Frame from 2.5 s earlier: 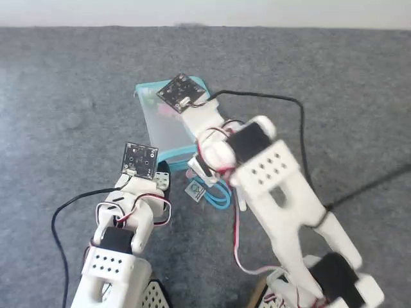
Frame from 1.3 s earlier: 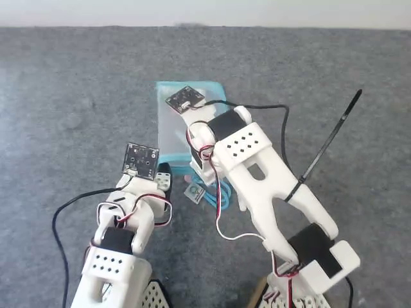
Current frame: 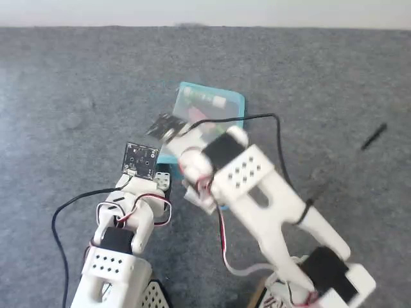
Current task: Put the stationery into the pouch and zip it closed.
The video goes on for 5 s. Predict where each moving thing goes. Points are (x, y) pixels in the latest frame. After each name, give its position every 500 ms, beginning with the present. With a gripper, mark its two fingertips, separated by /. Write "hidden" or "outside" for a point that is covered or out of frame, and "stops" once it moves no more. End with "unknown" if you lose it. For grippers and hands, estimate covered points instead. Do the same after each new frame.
blue-trimmed mesh zipper pouch: (202, 133) (201, 132) (195, 127) (190, 123) (187, 121) (185, 121) (185, 122) (183, 122) (181, 121) stops
light blue pen: hidden hidden (202, 153) (200, 152) (198, 148) (194, 144) (193, 144) (190, 142) (185, 138) stops
green and white glue stick: (205, 98) (202, 96) (188, 92) (177, 90) (172, 90) (169, 90) (169, 90) (167, 90) (164, 90) stops
pink eraser: (200, 119) (198, 116) (186, 112) (177, 109) (172, 107) (169, 108) (169, 108) (166, 107) (163, 107) stops
green-capped marker: (208, 121) (207, 119) (198, 113) (190, 109) (185, 108) (183, 109) (184, 110) (182, 110) (179, 109) stops
right gripper: (196, 172)/(202, 169) (197, 171)/(203, 168) (203, 160)/(209, 157) (205, 150)/(215, 145) (201, 144)/(217, 137) (208, 140)/(224, 134) (216, 146)/(228, 140) (206, 157)/(214, 152) (201, 152)/(208, 148) (208, 160)/(213, 156) (206, 161)/(212, 157)

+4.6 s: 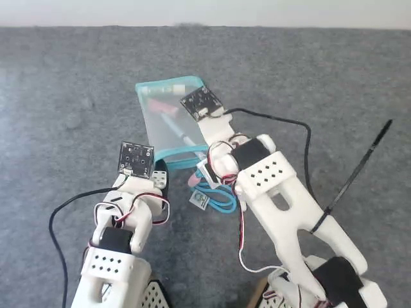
white and yellow pen: (238, 178) (238, 178) (238, 178) (238, 178) (238, 178) (238, 178) (239, 178) (229, 181) (212, 185) hidden hidden
light blue pen: (185, 138) (182, 137) (177, 130) (176, 131) (176, 133) (176, 133) (176, 133) (176, 133) (175, 132) stops
green and white glue stick: (164, 90) (163, 90) (154, 90) stops
pink eraser: (163, 107) (162, 107) (155, 106) stops
green-capped marker: (178, 109) (177, 109) (170, 106) (172, 107) (174, 108) (175, 108) (175, 108) (175, 108) (175, 108) hidden hidden
right gripper: (209, 162)/(215, 158) (205, 160)/(211, 157) (200, 145)/(206, 141) (213, 161)/(224, 156) (227, 177)/(242, 170) (232, 185)/(246, 180) (236, 188)/(245, 185) (231, 192)/(237, 189) (220, 198)/(226, 194) (210, 189)/(216, 185) (201, 171)/(207, 167)

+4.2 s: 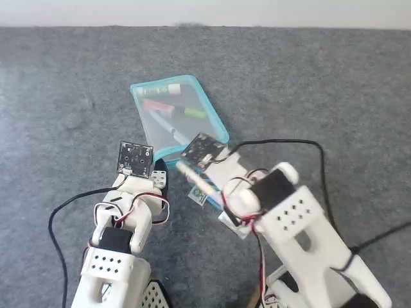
blue-trimmed mesh zipper pouch: (179, 120) (177, 119) (176, 119) (175, 118) (176, 119) (176, 119) (175, 119) (172, 120) (169, 120) (169, 122) (170, 126)
white and yellow pen: (205, 186) hidden hidden hidden (186, 138) (187, 139) (184, 138) (176, 133) (168, 129) (165, 129) (165, 133)
light blue pen: (175, 132) (174, 130) (174, 129) (173, 127) (176, 126) (178, 124) (177, 124) (173, 122) (170, 121) (170, 122) (171, 126)
green and white glue stick: (159, 90) (157, 90) (155, 90) (153, 90) (155, 90) (155, 90) (156, 91) (156, 94) (156, 98) (157, 100) (159, 103)
pink eraser: (159, 107) (157, 107) (156, 107) (154, 107) (155, 107) (155, 107) (154, 107) (153, 108) (151, 109) (151, 111) (152, 115)
green-capped marker: (175, 108) hidden hidden hidden (173, 109) (173, 109) (172, 109) (170, 110) (168, 111) (169, 113) (170, 116)
left gripper: (155, 157)/(159, 158) (155, 157)/(159, 159) (155, 157)/(160, 159) (155, 157)/(160, 159) (154, 157)/(159, 158) (154, 157)/(159, 158) (151, 152)/(155, 154) (142, 142)/(146, 144) (133, 131)/(138, 134) (131, 133)/(135, 137) (133, 144)/(137, 147)
right gripper: (216, 200)/(221, 196) (206, 182)/(212, 178) (197, 164)/(203, 160) (187, 146)/(194, 142) (205, 150)/(219, 142) (218, 161)/(231, 154) (219, 160)/(230, 154) (226, 161)/(239, 155) (234, 163)/(248, 156) (232, 164)/(246, 157) (223, 166)/(238, 158)

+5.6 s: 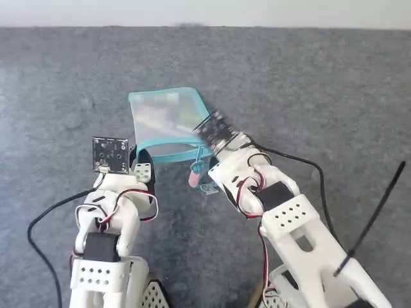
blue-trimmed mesh zipper pouch: (171, 124) (171, 124) (171, 124) (172, 125) (173, 126) (178, 124) (180, 119) (181, 115) (184, 118) (180, 130) (189, 128)
white and yellow pen: (167, 131) (168, 130) (168, 130) (169, 129) (170, 129) (173, 126) (176, 121) (177, 119) (180, 121) (177, 132) (186, 128)
light blue pen: (173, 124) (173, 124) (173, 124) (174, 125) (175, 126) (178, 123) hidden hidden hidden hidden (189, 124)
green and white glue stick: (159, 99) (159, 99) (159, 99) (161, 99) (163, 99) (169, 98) hidden hidden hidden hidden (182, 101)
pink eraser: (153, 112) (153, 112) (153, 112) (155, 112) (156, 112) (160, 109) (164, 105) (166, 102) (169, 103) (167, 116) (173, 110)
left gripper: (137, 145)/(142, 149) (137, 145)/(142, 149) (138, 145)/(143, 149) (137, 145)/(143, 150) (137, 145)/(150, 151) (132, 141)/(158, 145) (148, 146)/(176, 151) (175, 153)/(198, 162) (184, 153)/(206, 162) (185, 156)/(195, 164) (180, 160)/(184, 162)
right gripper: (215, 161)/(230, 145) (207, 162)/(210, 128) (204, 157)/(207, 132) (203, 151)/(205, 138) (205, 148)/(207, 142) (210, 144)/(213, 139) (211, 136)/(215, 132) (212, 135)/(216, 131) (215, 141)/(220, 136) (208, 153)/(213, 148) (218, 155)/(223, 150)

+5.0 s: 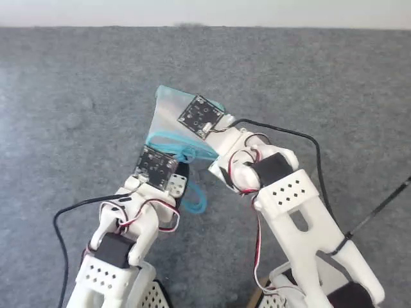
blue-trimmed mesh zipper pouch: (189, 128) (202, 119) (213, 112) (220, 111) (215, 119) (213, 124) stops
white and yellow pen: (186, 128) (200, 120) (206, 117) (216, 113) (210, 125) (206, 132) stops
light blue pen: (189, 124) (204, 117) (211, 114) (219, 110) (215, 122) (212, 129) stops
green and white glue stick: (182, 101) (192, 94) (199, 82) (204, 78) (202, 82) stops
pink eraser: (173, 110) (184, 105) (194, 96) (200, 93) (197, 99) (195, 103) stops
green-capped marker: hidden hidden (210, 105) (218, 98) (213, 105) (210, 108) stops
left gripper: (180, 160)/(184, 162) (166, 153)/(170, 157) (160, 150)/(164, 151) (155, 145)/(187, 155) (152, 143)/(186, 152) (150, 145)/(186, 155) (155, 155)/(189, 166) (154, 186)/(186, 198) stops
right gripper: (218, 155)/(223, 150) (236, 148)/(240, 144) (246, 141)/(250, 136) (263, 137)/(270, 133) (264, 150)/(276, 146) (263, 168)/(277, 164) (283, 176)/(294, 175) (283, 192)/(293, 189) stops

